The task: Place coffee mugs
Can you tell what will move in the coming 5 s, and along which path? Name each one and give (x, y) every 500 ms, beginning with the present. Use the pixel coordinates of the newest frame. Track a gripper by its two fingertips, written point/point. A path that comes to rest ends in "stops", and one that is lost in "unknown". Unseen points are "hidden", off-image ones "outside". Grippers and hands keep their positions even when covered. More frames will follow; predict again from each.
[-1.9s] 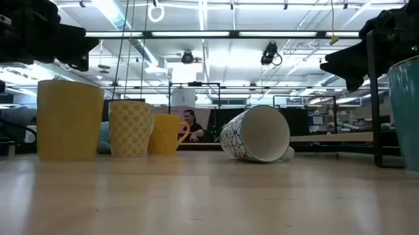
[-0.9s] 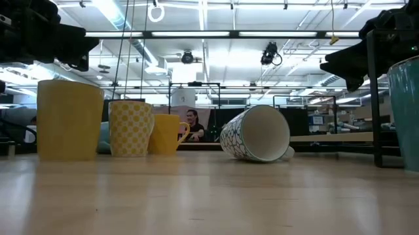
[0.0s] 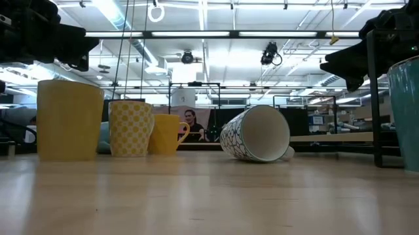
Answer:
small yellow mug: (165, 134) (165, 134) (165, 134) (165, 134) (165, 134) (165, 134) (165, 134) (165, 134) (169, 133) (188, 123) (208, 113)
robot's left gripper: (98, 44)/(86, 37) (99, 40)/(87, 33) (105, 10)/outside (140, 12)/(143, 4) (155, 53)/(161, 48) (151, 98)/(158, 95) (150, 115)/(157, 113) (149, 125)/(156, 124) (158, 125)/(158, 125) (176, 118)/(177, 118) (199, 108)/(199, 107)
robot's right gripper: (323, 61)/(319, 68) (323, 61)/(319, 68) (323, 61)/(319, 68) (323, 61)/(319, 68) (323, 61)/(319, 68) (323, 61)/(319, 68) (323, 61)/(319, 68) (323, 61)/(319, 68) (323, 33)/(319, 42) (319, 8)/(316, 20) (278, 17)/(282, 24)

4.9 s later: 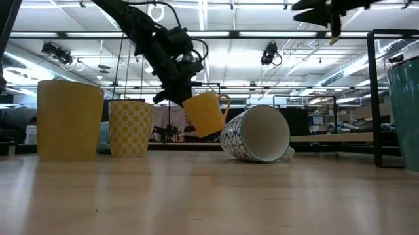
small yellow mug: (206, 114) (217, 107) (217, 110) (217, 110) (220, 108) (223, 106) (224, 106) (224, 107) stops
robot's left gripper: (195, 109)/(196, 109) (205, 104)/(206, 104) (204, 105)/(205, 105) (204, 105)/(205, 104) (206, 104)/(206, 103) (211, 99)/(212, 99) stops
robot's right gripper: (288, 13)/(290, 21) (239, 32)/(245, 38) (222, 67)/(228, 70) (219, 79)/(227, 85) (219, 86)/(229, 92) (221, 87)/(231, 92) (225, 90)/(233, 93) (228, 91)/(232, 93) (227, 91)/(232, 94) (229, 93)/(231, 94) (231, 95)/(233, 97)

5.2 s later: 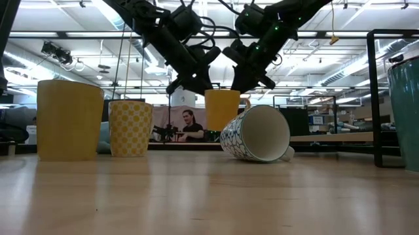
small yellow mug: (224, 110) (225, 110) (226, 109) (227, 108) (242, 99) (278, 88) (311, 87) (318, 97) (325, 107) (327, 113) (326, 116)
robot's left gripper: (210, 97)/(212, 96) (211, 96)/(213, 95) (211, 96)/(213, 94) (209, 97)/(216, 93) (217, 86)/(224, 80) stops
robot's right gripper: (232, 96)/(233, 97) (232, 97)/(233, 97) (232, 96)/(233, 97) (233, 96)/(234, 97) (249, 93)/(250, 94) (281, 72)/(282, 73) (322, 72)/(323, 72) (331, 84)/(332, 84) (329, 89)/(330, 89) (331, 99)/(332, 99) (328, 100)/(331, 99)

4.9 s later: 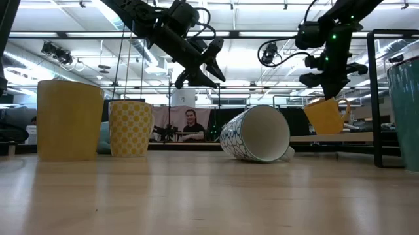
robot's left gripper: (218, 85)/(225, 79) (218, 85)/(225, 79) (218, 85)/(225, 79) (218, 85)/(225, 79) (218, 85)/(225, 79) (217, 87)/(224, 83) (174, 89)/(181, 86) (131, 100)/(139, 99) (135, 100)/(145, 98) (144, 106)/(154, 103) (131, 109)/(142, 108)
robot's right gripper: (328, 100)/(330, 100) (327, 100)/(331, 99) (326, 101)/(333, 99) (323, 99)/(331, 97) (322, 98)/(330, 96) (313, 101)/(320, 101) (298, 97)/(304, 98) (288, 91)/(294, 93) (279, 85)/(284, 87) (270, 78)/(276, 81) (270, 78)/(275, 80)

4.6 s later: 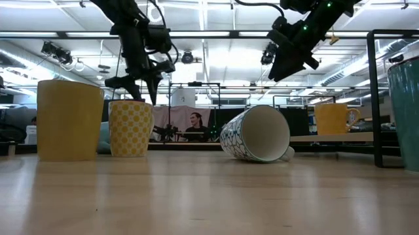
light blue mug: (111, 138) (111, 138) (111, 138) (111, 138) (103, 137) (94, 137) (85, 136) (66, 135) (47, 134) (39, 131) (76, 117)
robot's left gripper: (143, 107)/(154, 104) (131, 109)/(142, 108) (132, 111)/(143, 110) (128, 122)/(139, 123) (107, 119)/(118, 121) (89, 113)/(99, 116) (80, 114)/(89, 118) (74, 116)/(80, 121) (65, 111)/(68, 113) (65, 111)/(65, 112) (72, 104)/(72, 104)

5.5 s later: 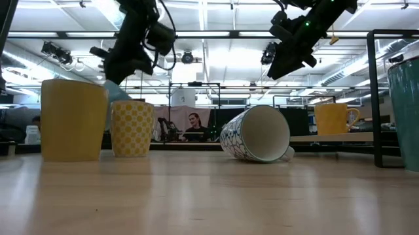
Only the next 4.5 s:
light blue mug: (114, 104) (171, 106) (206, 121) (217, 134) stops
robot's left gripper: (109, 89)/(109, 89) (171, 89)/(171, 89) (195, 110)/(195, 109) (202, 121)/(203, 121) (204, 121)/(204, 121) (202, 121)/(209, 119) (201, 106)/(207, 104) (188, 71)/(191, 69) (184, 61)/(187, 58) (180, 64)/(184, 61)
robot's right gripper: (269, 76)/(274, 78) (269, 76)/(274, 78) (268, 75)/(273, 78) (268, 75)/(273, 78) (268, 75)/(273, 78) (268, 75)/(273, 78) (265, 73)/(270, 77) (245, 47)/(251, 54) (229, 77)/(236, 82) (227, 107)/(235, 109)

